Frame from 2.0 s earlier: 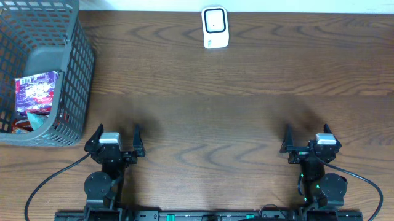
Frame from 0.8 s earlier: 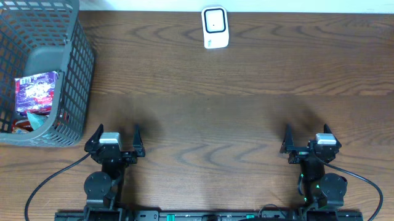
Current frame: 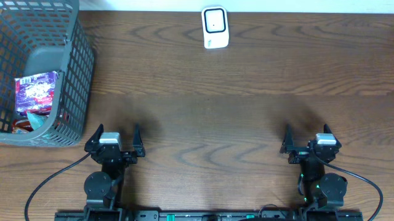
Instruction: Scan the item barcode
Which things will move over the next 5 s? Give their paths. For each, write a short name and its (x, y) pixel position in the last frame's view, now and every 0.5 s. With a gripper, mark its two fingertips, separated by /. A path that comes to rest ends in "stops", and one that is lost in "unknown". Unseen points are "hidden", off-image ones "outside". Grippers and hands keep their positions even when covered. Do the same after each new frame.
robot's left gripper: (104, 125)/(137, 125) (104, 125)/(137, 125) (104, 125)/(137, 125) (97, 114)/(135, 118) (122, 43)/(160, 67) outside outside outside/(17, 31) (15, 71)/(34, 48) (36, 94)/(49, 70) (39, 100)/(52, 77)

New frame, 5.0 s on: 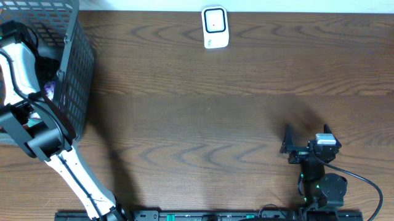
purple packet: (36, 95) (36, 96) (33, 61) (45, 12) (112, 16) (155, 44) (185, 71) (205, 88) (213, 93) stops
robot's left gripper: (39, 100)/(52, 77) (46, 93)/(46, 92) outside outside outside (166, 37)/(168, 37) (193, 65)/(194, 65) (193, 70)/(210, 70) (149, 33)/(172, 30) (49, 10)/outside outside/(5, 38)

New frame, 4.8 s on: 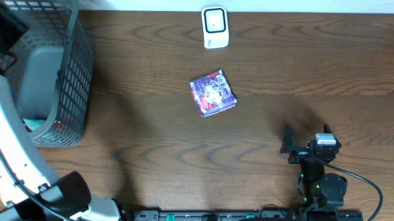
teal pouch: (38, 126) (38, 126) hidden (38, 126) (40, 124) (19, 91) (25, 56) (102, 50) (158, 72) (186, 98) (189, 93)
red snack bar: (40, 126) (40, 126) (40, 126) (40, 126) (43, 123) (46, 118) stops
robot's left gripper: outside/(12, 21) (9, 88)/(22, 67) (21, 114)/(32, 95) (25, 130)/(34, 112) (37, 123)/(38, 122) (17, 87)/(17, 85) outside (113, 23)/(115, 22) (164, 65)/(165, 64) (184, 87)/(185, 86) (192, 76)/(193, 75)

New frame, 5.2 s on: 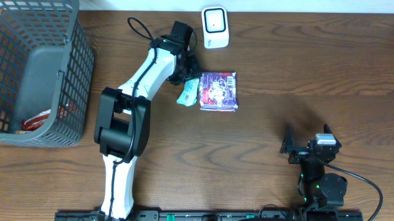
teal pouch: (189, 91) (181, 88) stops
red snack bar: (48, 116) (48, 116) (48, 116) (48, 116) (48, 116) (48, 116) (48, 116) (48, 116) (22, 77) (43, 30) (126, 35)
robot's left gripper: (186, 78)/(199, 74) (156, 47)/(182, 39) (41, 32)/(72, 12) outside/(14, 57) (27, 110)/(39, 82) (51, 111)/(60, 84) (55, 123)/(63, 98) (60, 113)/(61, 111) (31, 75)/(32, 74) (50, 19)/(52, 18) (141, 51)/(143, 51)

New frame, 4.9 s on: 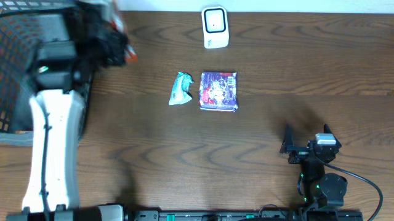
red snack bar: (119, 29) (151, 59) (156, 74) (160, 87) stops
small orange pack: (22, 132) (22, 132) (22, 132) (22, 132) hidden hidden hidden hidden hidden hidden (34, 122)
robot's left gripper: (127, 41)/(129, 41) (155, 72)/(156, 72) (158, 88)/(159, 88) (155, 91)/(166, 91) (143, 51)/(158, 51) (46, 25)/(67, 17) (6, 89)/(23, 66) (10, 122)/(21, 100) (17, 132)/(26, 110) (30, 137)/(36, 121) (33, 118)/(34, 117)

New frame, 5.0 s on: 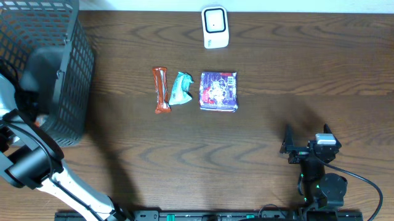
small orange pack: (34, 122) (68, 85) (103, 48) (128, 41) (138, 77) (140, 88) (142, 94) stops
robot's left gripper: (33, 118)/(34, 117) outside (72, 10)/(75, 8) (137, 43)/(139, 43) (139, 74)/(141, 74) (137, 84)/(164, 84) (119, 52)/(152, 49) (75, 53)/(109, 39) (65, 56)/(97, 40) stops
robot's right gripper: (288, 125)/(322, 125) (288, 125)/(322, 125) (288, 125)/(322, 125) (288, 125)/(322, 125) (288, 125)/(322, 125) (288, 125)/(322, 125) (288, 125)/(322, 125) (288, 125)/(322, 125) (289, 124)/(324, 124) (293, 118)/(331, 116) (288, 103)/(329, 91)

